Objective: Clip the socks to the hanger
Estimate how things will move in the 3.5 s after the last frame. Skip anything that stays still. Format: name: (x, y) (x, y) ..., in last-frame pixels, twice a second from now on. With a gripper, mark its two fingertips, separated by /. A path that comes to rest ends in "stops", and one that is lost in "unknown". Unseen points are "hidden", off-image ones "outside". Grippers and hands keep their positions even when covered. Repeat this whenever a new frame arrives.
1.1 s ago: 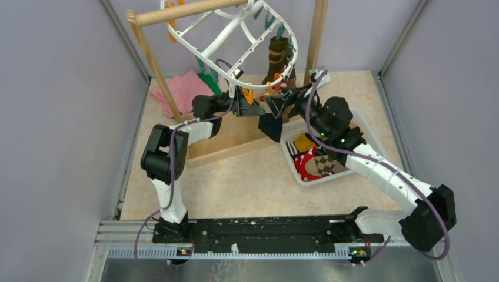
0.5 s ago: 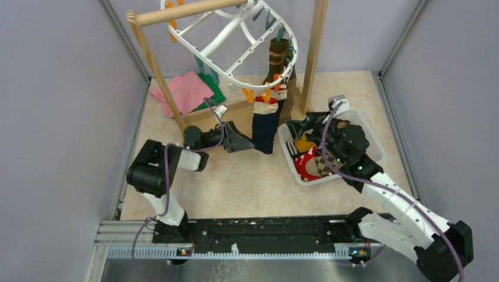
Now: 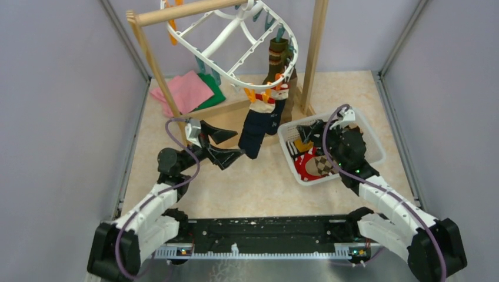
navy sock with red and white cuff: (256, 126) (269, 113) (271, 119) (270, 117) (271, 114) stops
robot's left gripper: (237, 133)/(244, 149) (224, 125)/(238, 140) (222, 128)/(237, 143) (222, 127)/(237, 142) (226, 124)/(240, 137) (225, 110)/(237, 129) (209, 113)/(227, 125) (210, 120)/(228, 132)
robot's right gripper: (298, 125)/(315, 125) (294, 108)/(298, 108) (277, 94)/(279, 93) (283, 101)/(289, 100) (316, 104)/(338, 105) (333, 89)/(353, 95) (290, 95)/(316, 95) (303, 89)/(330, 91)

